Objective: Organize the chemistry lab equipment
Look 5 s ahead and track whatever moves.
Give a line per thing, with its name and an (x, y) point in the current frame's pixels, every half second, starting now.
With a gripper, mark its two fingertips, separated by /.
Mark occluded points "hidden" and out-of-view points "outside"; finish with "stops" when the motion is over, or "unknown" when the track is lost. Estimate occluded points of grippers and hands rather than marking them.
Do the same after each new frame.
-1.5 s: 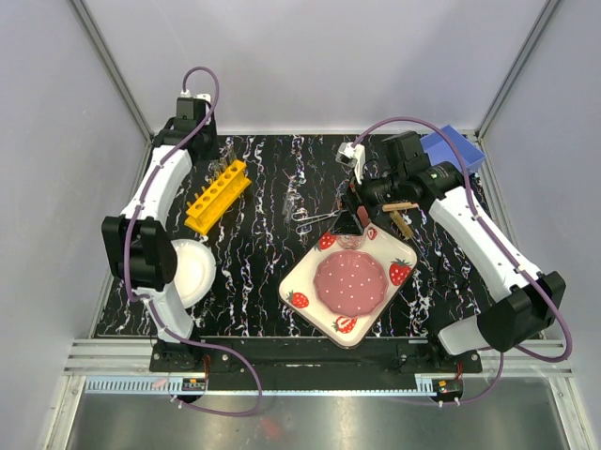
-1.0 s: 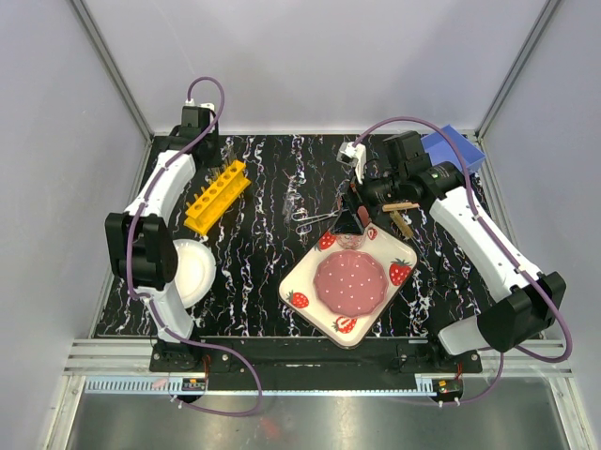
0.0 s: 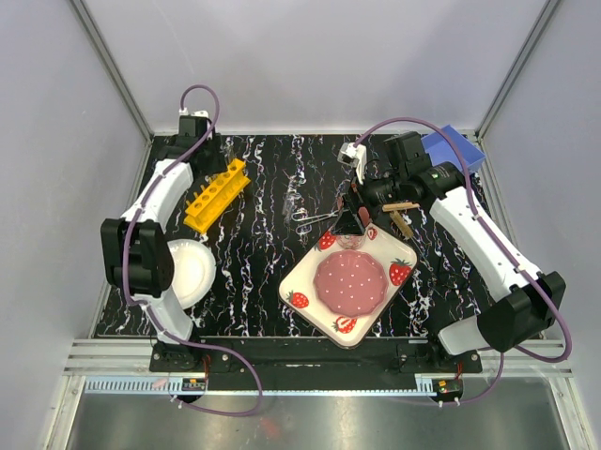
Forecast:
glass test tube: (287, 202) (287, 202) (287, 202) (287, 202) (287, 202) (287, 202) (286, 202) (282, 202) (279, 203) (274, 207) (267, 214)
robot's left gripper: (202, 170)/(220, 167) (167, 173)/(198, 163) (168, 212)/(198, 200) (180, 234)/(209, 225) (187, 236)/(215, 228) stops
robot's right gripper: (332, 231)/(341, 209) (331, 224)/(342, 203) (311, 197)/(329, 182) (284, 207)/(305, 198) (280, 189)/(299, 182) (279, 190)/(298, 184) (277, 191)/(296, 186) (268, 196)/(282, 192) (265, 199)/(274, 195) (264, 202)/(267, 200) (263, 214)/(266, 213)

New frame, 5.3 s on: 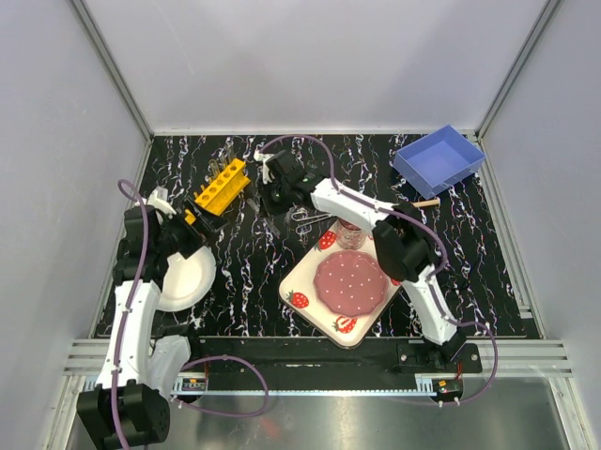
glass test tube: (263, 217) (254, 229) (250, 237) (257, 242) (259, 250) (245, 243) (226, 231) (209, 216) (199, 189) (198, 177) (203, 176)
robot's left gripper: (208, 238)/(227, 221) (233, 236)/(237, 211) (238, 232)/(241, 212) (239, 238)/(241, 225) (239, 243)/(241, 235) (240, 241)/(241, 239) (228, 238)/(230, 236) (191, 206)/(194, 204) (180, 172)/(184, 171) (188, 160)/(191, 159) (195, 161)/(198, 160)
robot's right gripper: (262, 217)/(264, 216) (256, 222)/(258, 220) (245, 237)/(247, 235) (252, 241)/(254, 238) (252, 251)/(253, 248) (253, 252)/(254, 249) (261, 262)/(264, 233) (312, 202)/(324, 173) (330, 219)/(342, 194) (336, 224)/(345, 200) (336, 226)/(344, 202)

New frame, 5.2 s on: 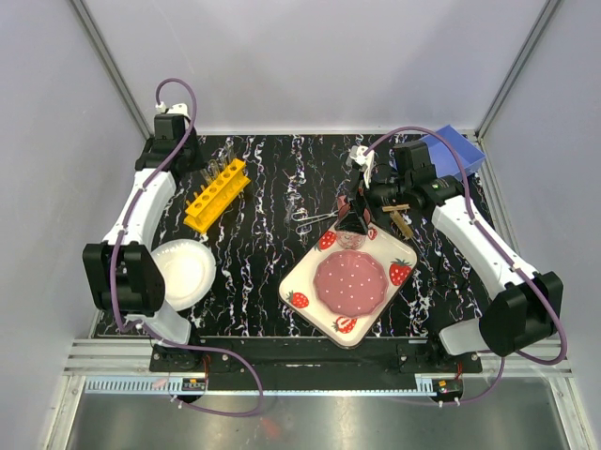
robot's left gripper: (197, 161)/(201, 160) (199, 165)/(203, 164) (204, 172)/(207, 171) (204, 173)/(208, 172) (203, 175)/(210, 174) (185, 176)/(208, 172) (154, 195)/(188, 184) (233, 217)/(258, 214) (276, 209)/(292, 208) (276, 211)/(288, 212) (278, 210)/(287, 211)
robot's right gripper: (336, 226)/(344, 202) (336, 226)/(344, 201) (336, 225)/(345, 201) (336, 225)/(345, 201) (337, 225)/(345, 201) (337, 225)/(345, 201) (336, 221)/(345, 200) (340, 213)/(353, 192) (348, 224)/(362, 204) stops

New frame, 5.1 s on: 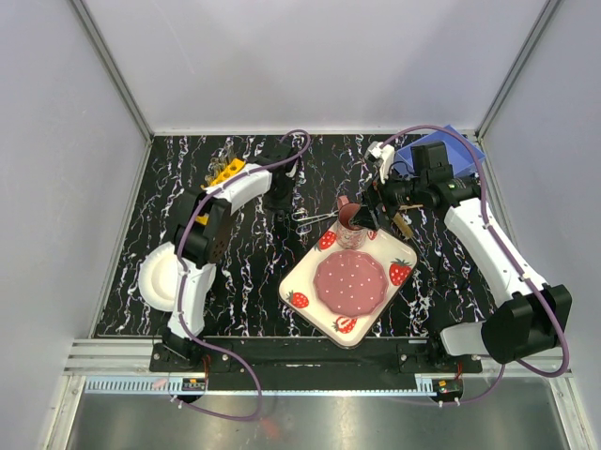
glass test tube: (290, 207) (285, 205) (274, 199) (283, 197) (285, 194) (287, 196) (289, 198) (292, 204) (300, 224) (301, 232) (299, 238)
robot's left gripper: (277, 212)/(285, 213) (277, 214)/(281, 215) (274, 210)/(278, 209) (287, 205)/(290, 204) (291, 206)/(293, 205) (293, 207)/(295, 205) (295, 207)/(296, 205) (283, 217)/(294, 211) (260, 216)/(275, 207) (278, 225)/(289, 214) (284, 230)/(294, 222)
robot's right gripper: (351, 221)/(365, 201) (348, 222)/(362, 204) (335, 210)/(344, 197) (300, 217)/(307, 211) (286, 195)/(294, 192) (283, 194)/(289, 193) (282, 201)/(285, 201) (285, 207)/(287, 206) (293, 226)/(295, 224) (294, 235)/(295, 231) (292, 242)/(293, 239)

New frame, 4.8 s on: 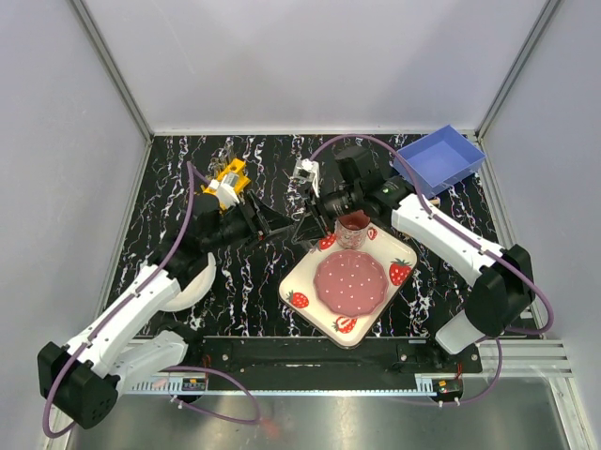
glass test tube: (300, 236) (297, 241) (296, 241) (290, 240) (257, 232) (211, 201) (203, 195) stops
robot's left gripper: (283, 231)/(294, 221) (285, 229)/(294, 223) (287, 229)/(292, 226) (286, 230)/(290, 227) (247, 222)/(252, 219) (196, 191)/(202, 189) (182, 173)/(188, 170) (187, 169)/(193, 167) (191, 173)/(196, 171) (191, 174)/(196, 172) (192, 179)/(197, 177)
robot's right gripper: (293, 240)/(294, 236) (291, 247)/(292, 243) (291, 246)/(292, 241) (291, 247)/(294, 237) (302, 247)/(308, 220) (338, 231)/(349, 209) (346, 231)/(357, 210) stops

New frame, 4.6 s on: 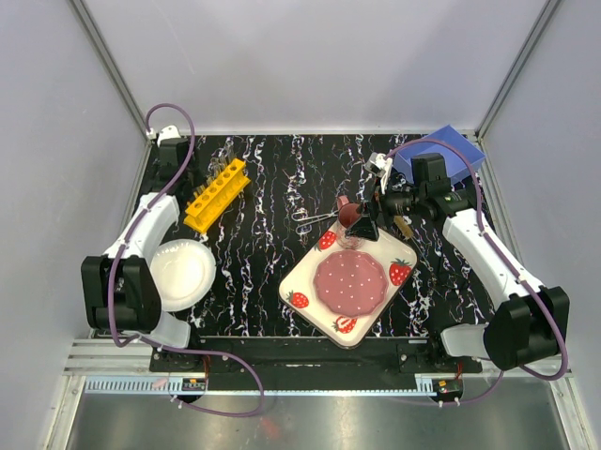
robot's left gripper: (191, 176)/(196, 174) (192, 180)/(198, 178) (196, 187)/(201, 185) (197, 191)/(203, 189) (195, 192)/(206, 188) (180, 191)/(205, 181) (167, 203)/(199, 191) (202, 232)/(230, 227) (218, 240)/(242, 238) stops
robot's right gripper: (346, 232)/(356, 211) (346, 232)/(356, 212) (346, 232)/(356, 212) (346, 232)/(356, 212) (347, 232)/(356, 212) (347, 231)/(357, 212) (354, 229)/(367, 210) (374, 224)/(394, 206) (402, 231)/(429, 221) (406, 236)/(415, 233) (406, 235)/(412, 233)

